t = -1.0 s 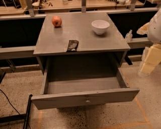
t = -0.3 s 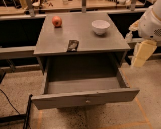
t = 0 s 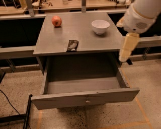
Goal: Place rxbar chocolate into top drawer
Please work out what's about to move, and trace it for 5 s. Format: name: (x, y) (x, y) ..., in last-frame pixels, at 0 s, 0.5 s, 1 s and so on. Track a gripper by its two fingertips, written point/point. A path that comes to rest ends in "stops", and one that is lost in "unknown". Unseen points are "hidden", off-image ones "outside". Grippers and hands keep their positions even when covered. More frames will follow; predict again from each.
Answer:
black chocolate rxbar: (73, 46) (73, 46) (73, 46) (73, 46) (73, 46) (73, 46) (73, 46) (72, 46) (72, 47) (73, 46) (78, 47)
robot gripper: (123, 60)/(117, 25) (100, 50)/(97, 22) (84, 47)/(82, 24) (77, 49)/(76, 28) (74, 51)/(74, 30) (73, 53)/(73, 32) (74, 54)/(74, 34) (74, 54)/(74, 37) (73, 52)/(73, 41) (75, 52)/(75, 41) (80, 53)/(80, 42)

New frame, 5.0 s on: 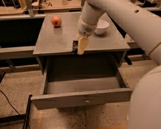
black chocolate rxbar: (78, 47) (78, 53) (79, 58) (78, 68) (79, 72) (80, 74) (81, 74) (83, 77) (86, 83) stops
robot gripper: (80, 53)/(80, 42) (81, 59)/(80, 47) (81, 64)/(80, 53) (80, 73)/(79, 62) (81, 78)/(80, 67) (82, 80)/(82, 69) (83, 80)/(83, 68) (84, 81)/(84, 67) (86, 83)/(88, 63) (91, 81)/(95, 59) (97, 80)/(102, 55)

